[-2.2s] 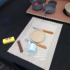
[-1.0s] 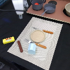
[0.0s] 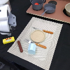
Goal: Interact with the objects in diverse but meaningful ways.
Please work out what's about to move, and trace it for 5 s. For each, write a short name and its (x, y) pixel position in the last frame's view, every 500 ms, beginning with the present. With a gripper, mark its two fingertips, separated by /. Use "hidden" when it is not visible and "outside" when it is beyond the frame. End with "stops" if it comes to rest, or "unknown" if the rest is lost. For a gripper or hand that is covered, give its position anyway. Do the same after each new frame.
yellow butter box: (9, 40) (9, 40) (9, 40) (9, 40) hidden hidden (18, 31) (22, 27) (29, 21) (34, 18) (38, 18)
gripper: (9, 33)/(10, 24) (10, 37)/(10, 29) (10, 41)/(10, 33) (10, 44)/(11, 35) (10, 44)/(10, 37) (10, 42)/(11, 38) (18, 35)/(18, 31) (26, 24)/(25, 21) (32, 19)/(31, 17) (37, 18)/(36, 15) (41, 17)/(40, 15)

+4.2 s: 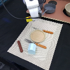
yellow butter box: (31, 19) (35, 18) (39, 17) (43, 17) (46, 17) (49, 18) (49, 21) (47, 25) (47, 27) stops
gripper: (34, 18)/(33, 16) (39, 17)/(38, 15) (42, 17)/(41, 15) (45, 17)/(45, 15) (48, 18)/(49, 15) (51, 18)/(52, 15) (52, 22)/(53, 20) (50, 25)/(51, 23) (48, 27)/(50, 23) (50, 24)/(53, 17) (50, 16)/(55, 10)

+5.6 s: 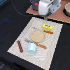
gripper: (47, 17)/(53, 12) (40, 26)/(48, 20) (33, 34)/(42, 29) (29, 42)/(36, 33) (31, 45)/(31, 34) (33, 48)/(33, 37) (35, 51)/(35, 40) (34, 53)/(34, 42) (33, 53)/(34, 43) (33, 52)/(33, 44) (34, 52)/(34, 45)

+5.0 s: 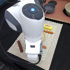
light blue milk carton: hidden (37, 44) (42, 26) (41, 18) (39, 11) (35, 11) (32, 13) (30, 13) (28, 14) (25, 18) (25, 19)
gripper: (34, 52)/(34, 45) (38, 45)/(38, 37) (44, 30)/(43, 22) (45, 18)/(43, 11) (41, 12)/(39, 6) (37, 12)/(36, 7) (35, 15)/(33, 10) (32, 15)/(30, 10) (30, 15)/(28, 11) (27, 19)/(25, 16) (27, 20)/(25, 15)

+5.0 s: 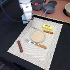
gripper: (27, 20)/(25, 15) (32, 11)/(28, 7) (36, 1)/outside outside outside outside (48, 6)/outside (49, 11)/(51, 4) (49, 15)/(52, 8) (47, 20)/(51, 13) (46, 23)/(49, 17)

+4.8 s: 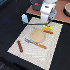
yellow butter box: (47, 27) (47, 27) (47, 27) (47, 27) (47, 27) (47, 27) (47, 27) (47, 27) (48, 27) (51, 25) (54, 20)
gripper: (46, 22)/(50, 15) (44, 26)/(48, 19) (44, 27)/(48, 21) (45, 26)/(50, 20) (46, 26)/(51, 20) (46, 27)/(51, 22) (45, 29)/(51, 23) (45, 29)/(50, 24) (47, 28)/(49, 25) (49, 26)/(51, 24) (53, 19)/(56, 17)

